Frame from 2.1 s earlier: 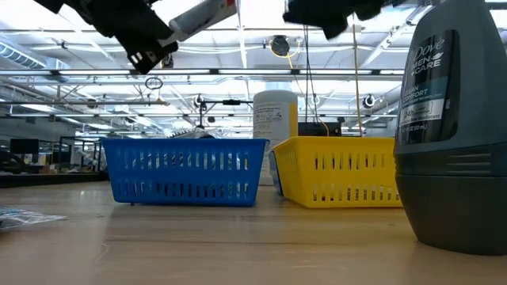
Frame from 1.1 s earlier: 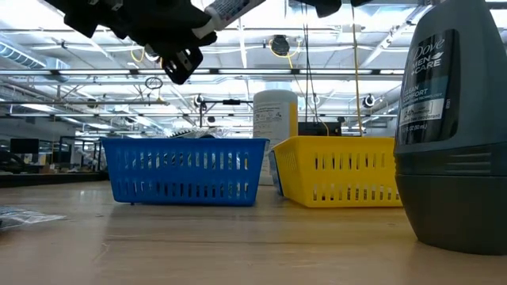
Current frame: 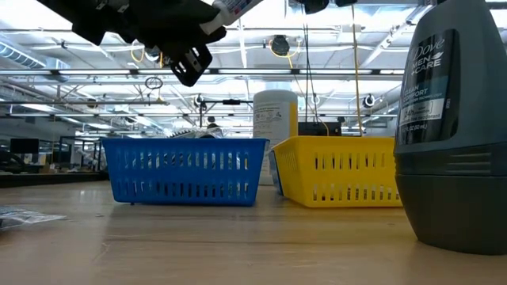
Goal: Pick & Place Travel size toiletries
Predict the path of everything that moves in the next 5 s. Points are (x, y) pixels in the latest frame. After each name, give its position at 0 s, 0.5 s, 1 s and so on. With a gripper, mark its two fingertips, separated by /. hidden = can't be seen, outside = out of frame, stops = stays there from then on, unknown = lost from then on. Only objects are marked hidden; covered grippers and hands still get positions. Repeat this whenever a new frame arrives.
white toothpaste tube: (238, 4) (236, 4) (241, 4) (275, 34) (318, 68) (342, 90) (354, 115) (360, 132) hidden hidden hidden
robot's left gripper: (221, 26)/(218, 19) (221, 28)/(215, 17) (223, 32)/(215, 17) (228, 33)/(222, 20) (221, 31)/(214, 18) (222, 38)/(217, 26) stops
robot's right gripper: outside outside outside (294, 5)/(294, 5) (336, 58)/(336, 58) (357, 68)/(357, 68) (364, 97)/(364, 97) (356, 103)/(352, 106) (335, 68)/(334, 73) (334, 95)/(339, 97) (337, 117)/(343, 116)

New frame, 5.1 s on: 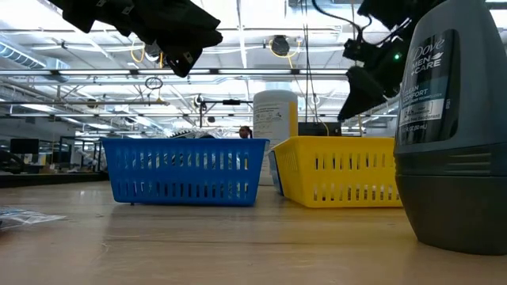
dark navy toiletry tube: hidden hidden hidden hidden hidden (319, 97) (302, 41) (298, 17) (297, 8) stops
robot's left gripper: (222, 38)/(217, 26) (222, 38)/(217, 26) (222, 38)/(217, 26) (222, 38)/(217, 27) (224, 41)/(220, 30) (231, 54)/(230, 46) (237, 42)/(237, 34) (238, 43)/(239, 33) (241, 42)/(244, 22) (267, 35)/(270, 9) (300, 43)/(305, 16)
robot's right gripper: (339, 120)/(345, 119) (341, 130)/(346, 130) (350, 142)/(355, 142) (349, 151)/(351, 151) (343, 146)/(344, 146) (320, 87)/(320, 87) (318, 28)/(318, 28) (315, 1)/(315, 1) stops

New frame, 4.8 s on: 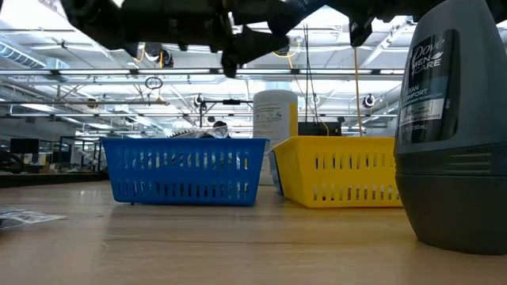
dark navy toiletry tube: (298, 8) (300, 9) (299, 11) (287, 30) (247, 63) (201, 101) (205, 114) (209, 127) (212, 139) hidden hidden
robot's left gripper: (288, 39)/(292, 11) (300, 46)/(304, 27) (301, 42)/(303, 31) (293, 58)/(295, 48) (215, 92)/(216, 88) (182, 117)/(182, 117) (187, 138)/(187, 139) (189, 142)/(188, 143) (198, 136)/(198, 137) (216, 123)/(217, 122) (179, 102)/(174, 95)
robot's right gripper: outside (313, 1)/(313, 1) (314, 2)/(313, 2) outside/(312, 10) outside/(314, 10) outside/(314, 11) outside/(314, 11) outside/(314, 12) outside/(314, 12) outside/(314, 13) (320, 6)/(315, 21)

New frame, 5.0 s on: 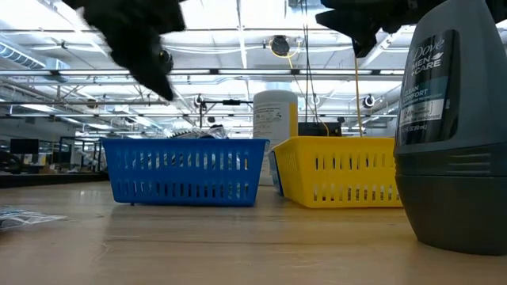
dark navy toiletry tube: hidden hidden hidden hidden hidden hidden hidden hidden (128, 43) (186, 63) (213, 94)
robot's left gripper: (179, 102)/(174, 95) (46, 48)/outside outside outside outside outside outside outside (110, 12)/(110, 12) (189, 45)/(189, 45) (209, 82)/(209, 82)

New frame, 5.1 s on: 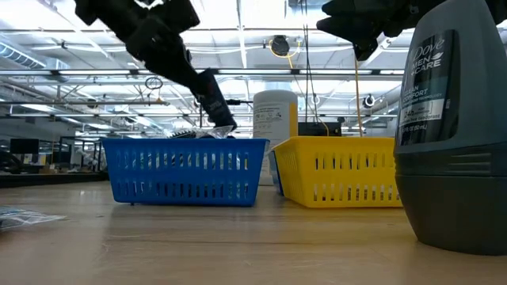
dark navy toiletry tube: (215, 102) (216, 103) (219, 114) (222, 127) (225, 140) (225, 140) (225, 140) hidden hidden hidden hidden
clear plastic packet with dark item: (14, 219) (14, 219) (14, 219) (14, 219) (14, 219) (14, 219) (14, 219) (8, 224) (6, 228) (6, 230) (1, 225)
robot's left gripper: (208, 90)/(208, 90) (208, 96)/(208, 96) (211, 93)/(211, 92) (212, 94)/(212, 90) (179, 100)/(172, 88) (35, 87)/(1, 54) outside outside outside outside outside

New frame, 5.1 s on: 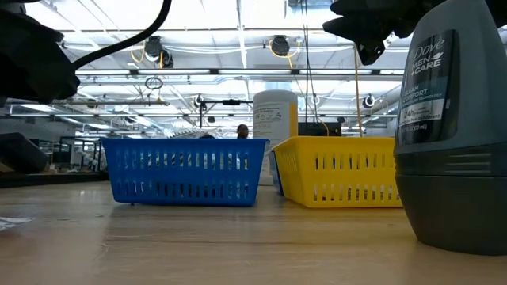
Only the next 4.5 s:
clear plastic packet with dark item: (0, 224) (19, 171) (23, 196) (25, 222) (25, 222) (25, 222) (25, 222) (25, 223) (24, 226) (22, 227)

